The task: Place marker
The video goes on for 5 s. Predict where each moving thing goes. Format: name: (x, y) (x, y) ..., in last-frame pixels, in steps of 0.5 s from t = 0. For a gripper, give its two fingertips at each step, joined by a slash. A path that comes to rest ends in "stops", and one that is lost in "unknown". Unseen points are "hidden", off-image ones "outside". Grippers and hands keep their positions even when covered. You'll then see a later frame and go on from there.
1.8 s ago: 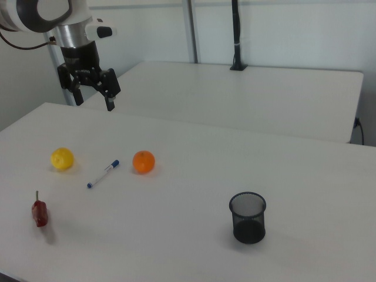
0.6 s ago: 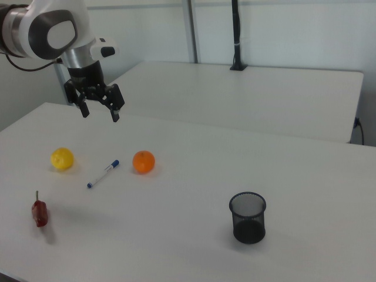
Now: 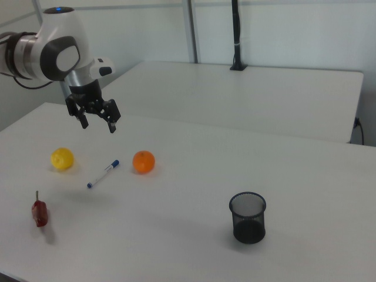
white marker with blue cap: (103, 174) (103, 174) (103, 174) (103, 174) (103, 174) (105, 171) (108, 166) (104, 152) (98, 134) (96, 124) (105, 117)
gripper: (112, 131)/(87, 128) (111, 143)/(89, 139) (114, 156)/(96, 152) (115, 166)/(100, 162) (116, 172)/(101, 169) (111, 173)/(108, 172) (112, 171)/(108, 171) (114, 148)/(111, 148) (101, 130)/(97, 129) (99, 117)/(95, 116) (107, 117)/(103, 116)

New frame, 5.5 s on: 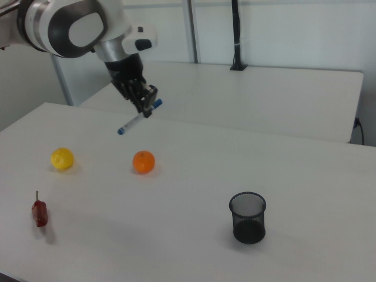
white marker with blue cap: (140, 117) (196, 141) (242, 162) (248, 171) (253, 181) (254, 190) (253, 199) (252, 208) (251, 211) stops
gripper: (148, 115)/(144, 114) (207, 134)/(203, 132) (253, 159)/(249, 157) (264, 170)/(259, 168) (261, 177)/(257, 175) (258, 184)/(254, 182) (261, 186)/(251, 182) (266, 186)/(243, 176) (269, 176)/(244, 164) (242, 153)/(216, 139) (174, 119)/(151, 104)

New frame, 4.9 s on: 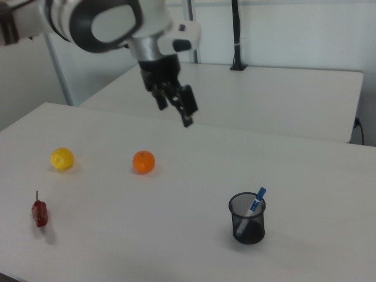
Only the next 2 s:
gripper: (185, 123)/(162, 108) (128, 108)/(106, 96) (118, 113)/(92, 106) (136, 116)/(106, 113) unknown

